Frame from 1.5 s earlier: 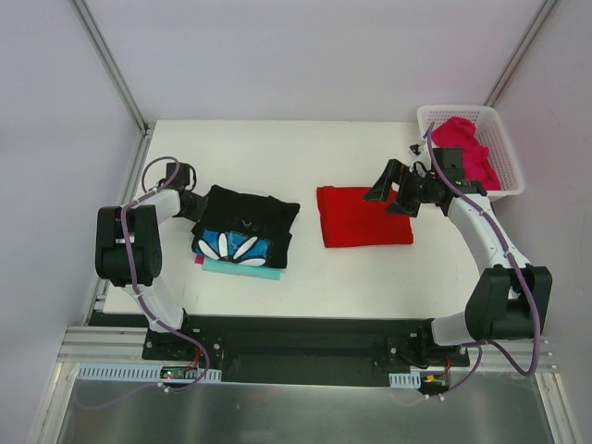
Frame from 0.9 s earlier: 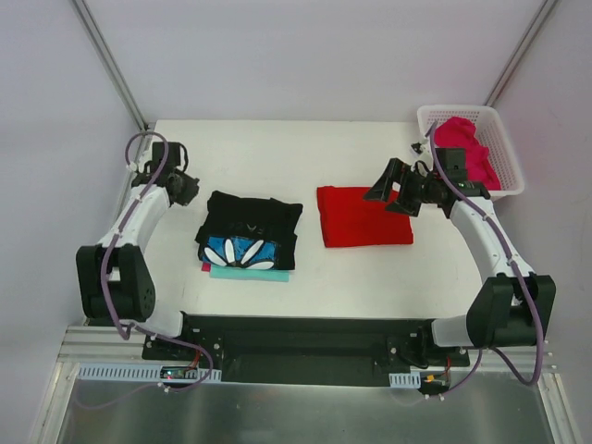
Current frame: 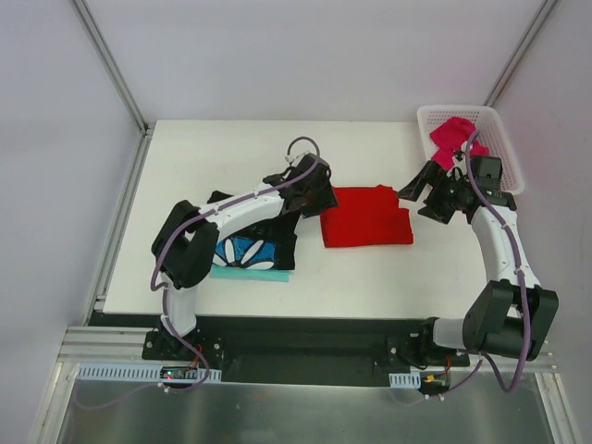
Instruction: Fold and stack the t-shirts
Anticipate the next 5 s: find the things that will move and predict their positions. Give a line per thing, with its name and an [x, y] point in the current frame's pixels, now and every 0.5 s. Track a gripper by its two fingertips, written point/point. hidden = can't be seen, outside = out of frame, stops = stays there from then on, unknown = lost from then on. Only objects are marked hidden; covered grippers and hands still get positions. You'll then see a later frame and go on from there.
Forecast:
folded red t-shirt: [364, 216] [364, 216] [364, 216] [365, 217] [366, 217] [364, 220] [360, 223] [357, 223] [355, 223] stops
white plastic basket: [470, 151] [470, 151] [470, 151] [470, 151] [470, 151] [470, 151] [470, 151] [468, 152] [466, 154] [461, 156] [457, 159]
crumpled magenta t-shirt: [463, 155] [463, 155] [463, 155] [463, 155] [463, 155] [463, 155] [463, 155] [462, 156] [459, 158] [455, 161] [452, 163]
robot's left gripper: [321, 210]/[336, 204] [315, 210]/[333, 202] [315, 219]/[332, 211] [322, 216]/[337, 209] [329, 217]/[331, 216] [326, 220]/[328, 219] [320, 221]/[321, 221] [320, 221]/[321, 221] [317, 216]/[319, 216] [315, 220]/[316, 219] [314, 220]/[315, 220]
robot's right gripper: [398, 195]/[419, 210] [398, 195]/[419, 210] [399, 194]/[419, 210] [400, 195]/[421, 211] [402, 209]/[422, 226] [403, 206]/[421, 224] [403, 199]/[417, 218] [392, 200]/[406, 219] [389, 205]/[405, 221] [374, 213]/[392, 228] [371, 219]/[392, 233]

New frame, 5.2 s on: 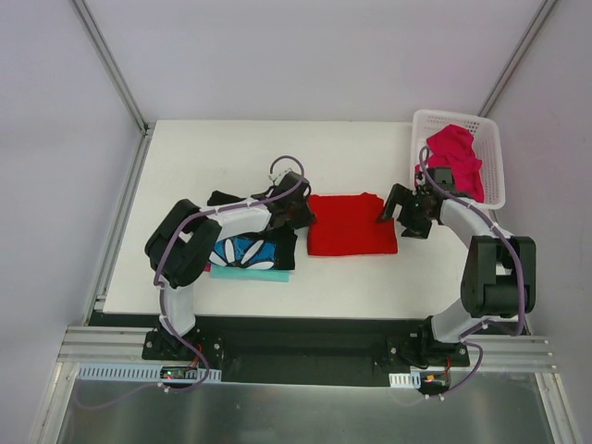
white plastic basket: [457, 159] [457, 159] [457, 159] [458, 158] [462, 155] [466, 151] stops
crumpled magenta t-shirt: [451, 164] [451, 164] [451, 164] [453, 162] [456, 159] [459, 156] stops
robot's right gripper: [377, 222]/[401, 233] [376, 231]/[406, 234] [374, 234]/[403, 234] [378, 221]/[407, 222] [385, 214]/[414, 217] [371, 231]/[399, 237] [376, 224]/[400, 235] [380, 217]/[398, 232] [376, 215]/[391, 231] [376, 216]/[390, 232] [374, 216]/[386, 233]

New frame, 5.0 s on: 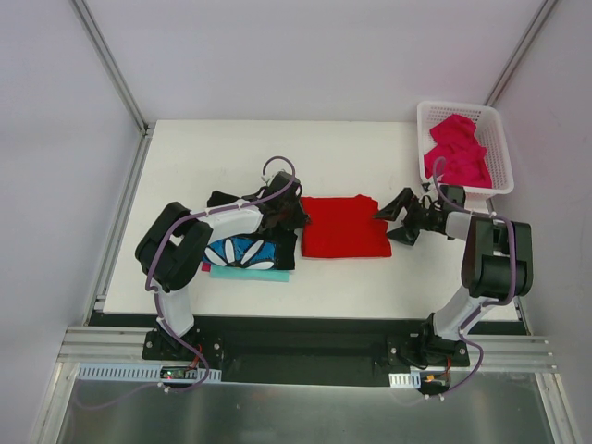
folded red t-shirt: [344, 228] [343, 228] [343, 228] [343, 228] [343, 228] [343, 225] [339, 220] [332, 211] [324, 203] [311, 199] [296, 198]
robot's left gripper: [309, 222]/[310, 221] [309, 222]/[311, 221] [309, 222]/[311, 221] [309, 222]/[311, 221] [309, 223]/[311, 223] [309, 223]/[310, 222] [302, 213]/[304, 212] [294, 200]/[295, 200] [283, 199]/[284, 199] [281, 187]/[283, 186] [262, 183]/[263, 182]
robot's right gripper: [372, 216]/[385, 233] [361, 222]/[375, 237] [360, 224]/[372, 237] [362, 232]/[365, 235] [362, 233]/[363, 234] [361, 216]/[362, 217] [361, 216]/[362, 216] [357, 206]/[358, 207] [345, 200]/[346, 201] [341, 188]/[342, 188] [324, 190]/[326, 190]

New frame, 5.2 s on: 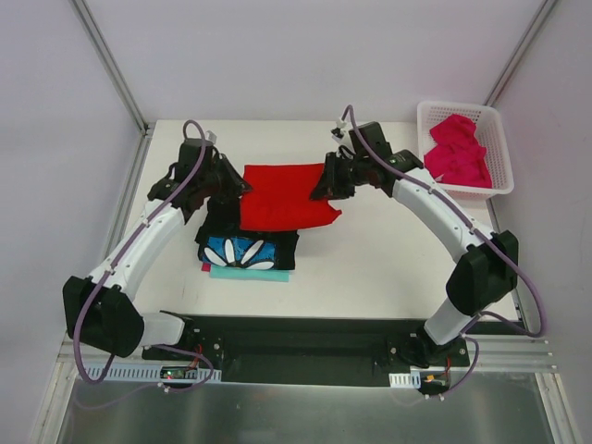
folded red t-shirt: [289, 197] [266, 207] [254, 211] [251, 207] [251, 202] [251, 209] [251, 215] [252, 221] [250, 226] stops
robot's left gripper: [249, 187]/[250, 186] [227, 194]/[229, 193] [215, 200]/[216, 199] [215, 196]/[217, 195] [215, 187]/[216, 187] [215, 196]/[217, 195] [217, 197]/[218, 196] [219, 214]/[220, 213] [218, 218]/[219, 217] [207, 231]/[227, 215] [196, 207]/[222, 190]
robot's right gripper: [312, 198]/[313, 198] [291, 207]/[292, 207] [276, 215]/[278, 215] [271, 205]/[273, 205] [272, 202]/[273, 202] [273, 210]/[274, 210] [273, 212]/[274, 212] [276, 229]/[277, 229] [271, 235]/[272, 235] [270, 242]/[284, 242] [271, 224]/[290, 221]

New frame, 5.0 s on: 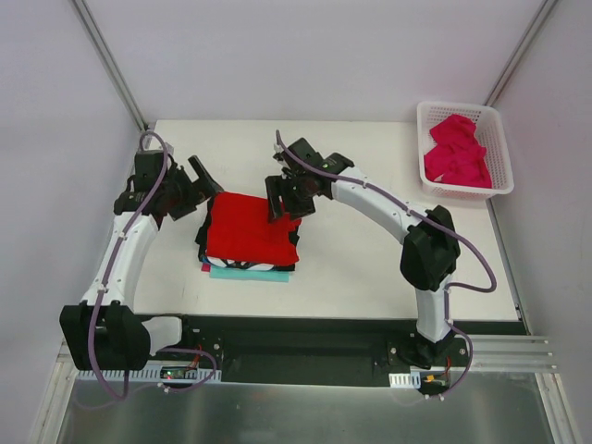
robot's left gripper: [196, 205]/[221, 188] [211, 208]/[233, 190] [220, 203]/[239, 186] [221, 207]/[240, 189] [232, 209]/[253, 193] [231, 234]/[255, 219] [220, 229]/[247, 216] [229, 239]/[260, 233] [257, 261]/[291, 258] [223, 288]/[256, 277] [240, 279]/[271, 270]
robot's right gripper: [271, 222]/[290, 219] [281, 207]/[284, 207] [283, 213]/[283, 213] [282, 205]/[282, 205] [299, 199]/[299, 199] [311, 217]/[312, 217] [315, 219]/[328, 218] [341, 248]/[360, 247] [351, 252]/[371, 252] [355, 256]/[375, 256] [362, 254]/[383, 254]

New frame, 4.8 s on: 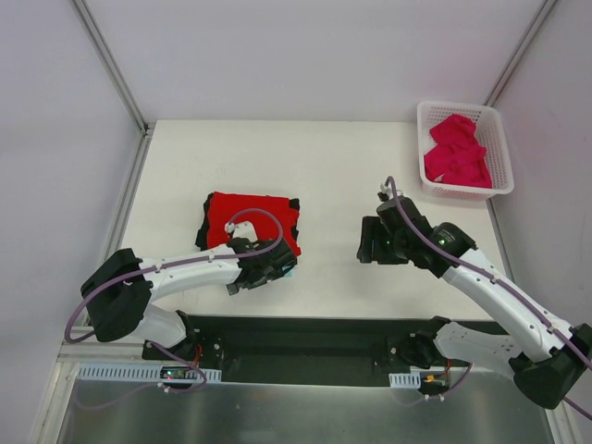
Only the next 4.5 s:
folded red t-shirt: [253, 228] [253, 228] [248, 212] [239, 187] [221, 161] [208, 145] [202, 135] stops
black t-shirt with blue and white flower print: [249, 230] [249, 230] [245, 216] [236, 191] [218, 165] [205, 150] [199, 142] stops
folded teal t-shirt: [252, 253] [252, 253] [249, 235] [241, 210] [223, 183] [208, 167] [202, 157] stops
robot's left gripper: [237, 282]/[268, 272] [236, 276]/[267, 268] [239, 259]/[268, 250] [232, 231]/[259, 222] [212, 206]/[238, 195] [188, 183]/[212, 170] [186, 172]/[209, 158] [227, 159]/[257, 151] [234, 231]/[266, 226] [252, 159]/[281, 156]
robot's right gripper: [359, 254]/[380, 255] [362, 255]/[383, 255] [364, 256]/[386, 256] [367, 256]/[389, 256] [367, 254]/[389, 253] [370, 254]/[392, 253] [373, 254]/[396, 252] [367, 252]/[393, 250] [359, 251]/[386, 251] [378, 253]/[406, 255]

